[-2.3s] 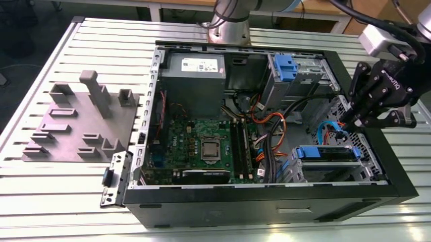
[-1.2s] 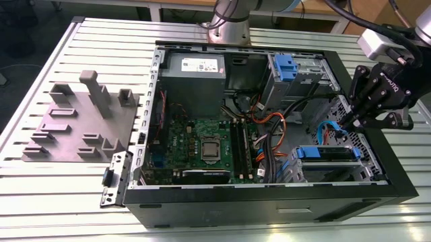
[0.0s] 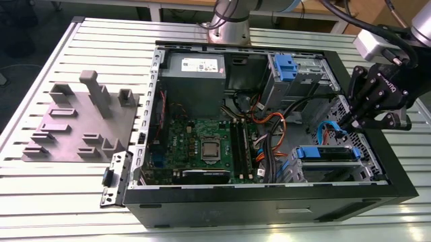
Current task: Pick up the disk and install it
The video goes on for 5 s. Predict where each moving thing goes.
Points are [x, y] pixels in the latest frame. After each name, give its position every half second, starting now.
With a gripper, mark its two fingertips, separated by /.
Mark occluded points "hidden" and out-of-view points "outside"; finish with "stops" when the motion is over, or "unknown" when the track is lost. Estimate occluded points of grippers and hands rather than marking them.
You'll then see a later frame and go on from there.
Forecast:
gripper: [345, 126]/[347, 129] [346, 126]/[348, 129] [344, 127]/[345, 130] [345, 132]/[346, 135] [344, 133]/[346, 136] [344, 133]/[346, 136] [346, 131]/[347, 134] [346, 131]/[348, 135] [347, 132]/[348, 136] [347, 134]/[349, 137] [345, 135]/[346, 138]

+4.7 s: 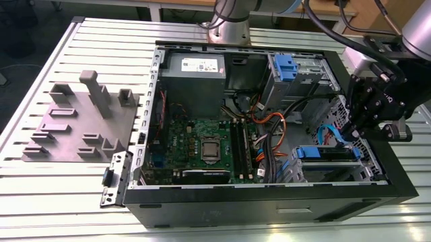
blue data cable: [333, 135] [332, 136] [332, 138] [331, 139] [329, 140] [329, 141] stops
gripper: [346, 135]/[348, 138] [345, 135]/[346, 139] [346, 139]/[348, 142] [342, 140]/[344, 143] [342, 141]/[343, 145] [341, 142]/[343, 145] [340, 142]/[342, 146] [340, 143]/[342, 146] stops

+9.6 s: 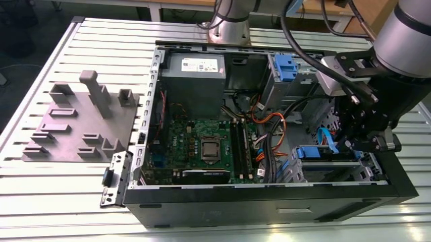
gripper: [340, 140]/[343, 147] [341, 141]/[344, 146] [345, 143]/[345, 143] [347, 143]/[347, 143] [348, 143]/[348, 143] stops

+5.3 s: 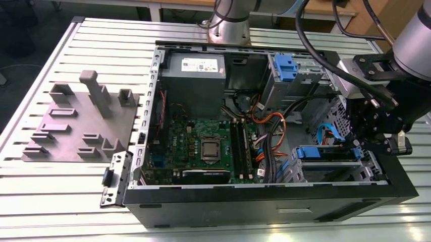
gripper: [350, 144]/[350, 145] [350, 144]/[350, 145] [350, 144]/[350, 145] [352, 142]/[352, 142] [355, 138]/[356, 138] [354, 136]/[354, 137] [348, 136]/[349, 136] [346, 136]/[346, 136] [346, 135]/[347, 137] [344, 133]/[347, 140] [339, 131]/[346, 145]

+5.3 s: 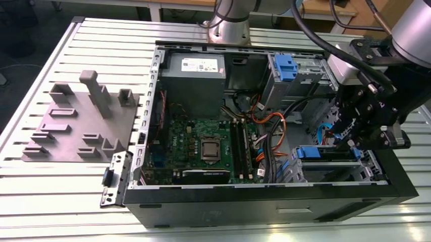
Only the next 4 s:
gripper: [337, 132]/[344, 146] [335, 133]/[341, 147] [335, 136]/[338, 142] [335, 135]/[338, 142] [336, 137]/[337, 140] [336, 137]/[337, 140] [336, 138]/[337, 141] [336, 141]/[337, 144] [336, 143]/[337, 146]

